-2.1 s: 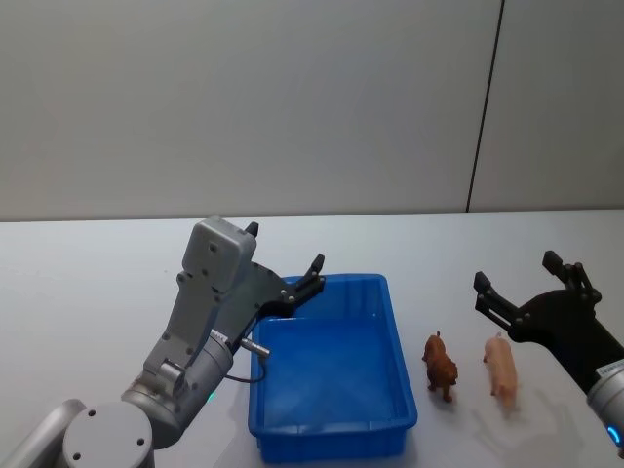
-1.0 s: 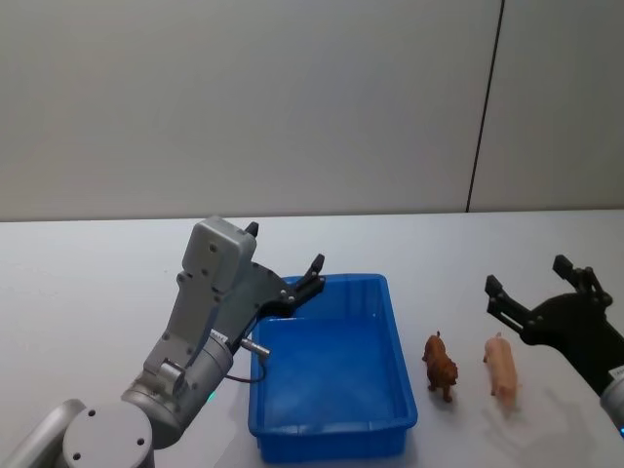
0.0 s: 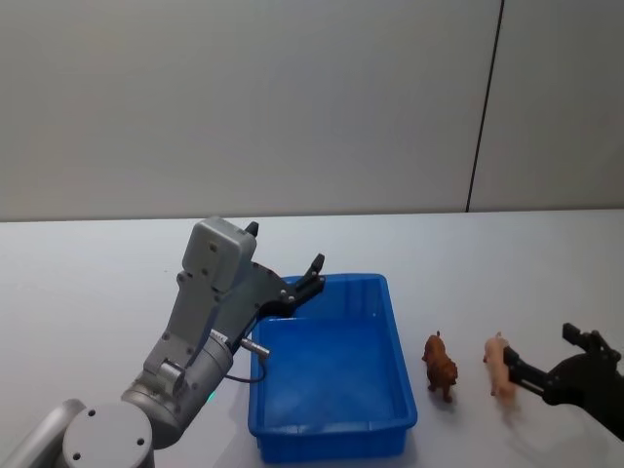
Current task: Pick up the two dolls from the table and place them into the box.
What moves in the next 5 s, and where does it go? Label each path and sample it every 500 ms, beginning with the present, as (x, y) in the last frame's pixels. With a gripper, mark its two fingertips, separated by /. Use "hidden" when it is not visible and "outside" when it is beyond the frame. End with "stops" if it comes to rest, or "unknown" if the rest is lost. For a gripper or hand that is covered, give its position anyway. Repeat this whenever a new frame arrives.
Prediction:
pink toy pig: (500, 369) (500, 369) (500, 369) (500, 369) (495, 366) (501, 332) (473, 283) (415, 295) (340, 336) (302, 340) (302, 340)
robot's right gripper: (507, 346)/(563, 323) (487, 364)/(541, 341) (478, 376)/(530, 357) (477, 382)/(517, 370) (485, 379)/(503, 373) (491, 345)/(510, 338) (469, 293)/(488, 284) (415, 275)/(432, 262) (360, 301)/(385, 277) (363, 309)/(405, 270) (418, 319)/(465, 288)

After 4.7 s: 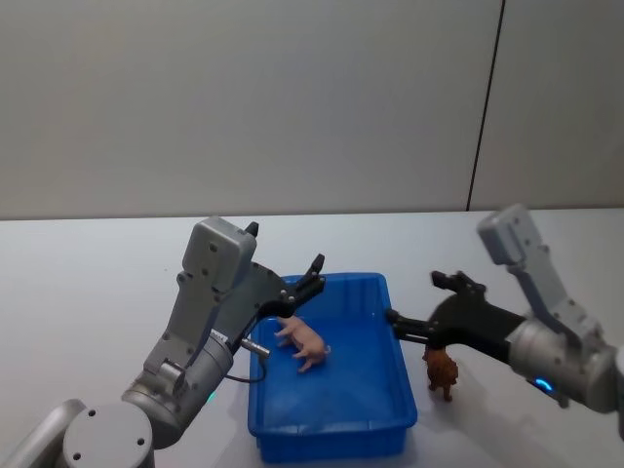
brown toy lion: (440, 366) (440, 366) (440, 366) (441, 365) (442, 363) (444, 344) (439, 301) (399, 301) (330, 369) (318, 390) (321, 399)
robot's right gripper: (387, 308)/(431, 272) (432, 331)/(480, 302) (435, 359)/(482, 332) (423, 369)/(469, 343) (424, 369)/(458, 351) (433, 352)/(453, 341) (434, 303)/(456, 289) (394, 284)/(415, 266) (349, 310)/(380, 281) (375, 308)/(418, 269) (429, 316)/(472, 279)

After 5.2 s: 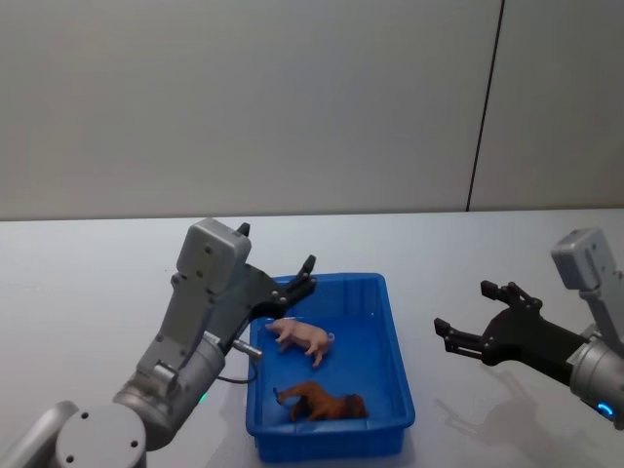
blue ball: hidden hidden hidden (166, 395) (166, 395) (166, 395) (166, 395) (167, 396) (169, 395) (185, 369) (242, 336)
robot's left gripper: (241, 233)/(303, 263) (188, 247)/(250, 274) (158, 282)/(218, 308) (133, 322)/(191, 346) (127, 344)/(183, 367) (128, 361)/(182, 385) (130, 372)/(184, 396) (145, 378)/(193, 402) (158, 390)/(184, 402) (170, 365)/(192, 375) (234, 308)/(251, 318)
robot's right gripper: (437, 318)/(481, 281) (446, 320)/(490, 284) stops

